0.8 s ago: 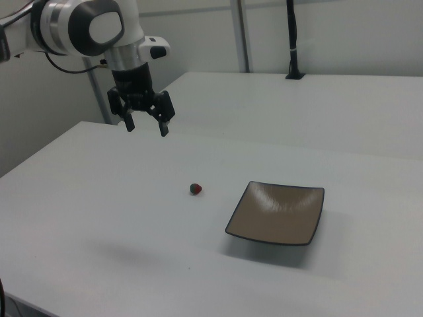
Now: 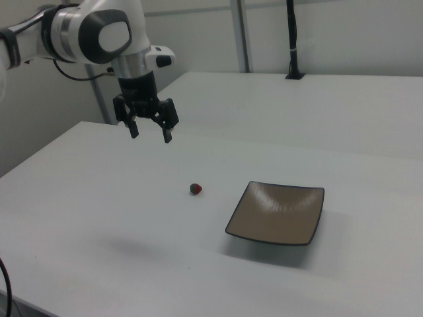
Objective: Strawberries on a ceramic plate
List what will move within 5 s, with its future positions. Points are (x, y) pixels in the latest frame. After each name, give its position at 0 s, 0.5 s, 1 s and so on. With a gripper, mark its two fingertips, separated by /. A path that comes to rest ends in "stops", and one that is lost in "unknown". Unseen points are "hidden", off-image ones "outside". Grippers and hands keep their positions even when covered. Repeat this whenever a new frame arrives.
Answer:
small red strawberry: (196, 189) (196, 189) (196, 189) (196, 189) (196, 189) (196, 189) (196, 189) (196, 187) (196, 184) (198, 170) (200, 155)
gripper: (168, 141)/(138, 137) (182, 146)/(153, 142) (196, 153)/(168, 149) (203, 164)/(176, 161) (207, 173)/(181, 170) (209, 180)/(184, 177) (208, 186)/(183, 184) (205, 190)/(187, 188) (201, 188)/(192, 187) (194, 160)/(185, 159) (193, 145)/(183, 144)

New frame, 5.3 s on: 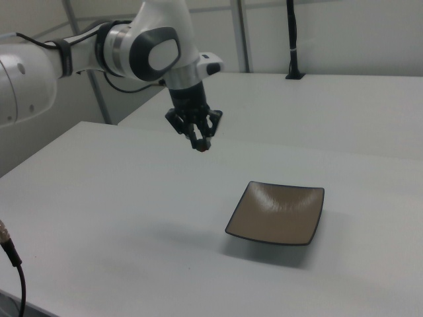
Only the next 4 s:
small red strawberry: (202, 145) (230, 170) (256, 194) (267, 206) (269, 210) stops
gripper: (208, 148)/(197, 147) (243, 169)/(231, 169) (264, 195)/(251, 196) (276, 210)/(264, 210) (276, 211)/(265, 211) (287, 198)/(254, 200) (254, 161)/(217, 161) (203, 142)/(167, 138) (162, 132)/(132, 128)

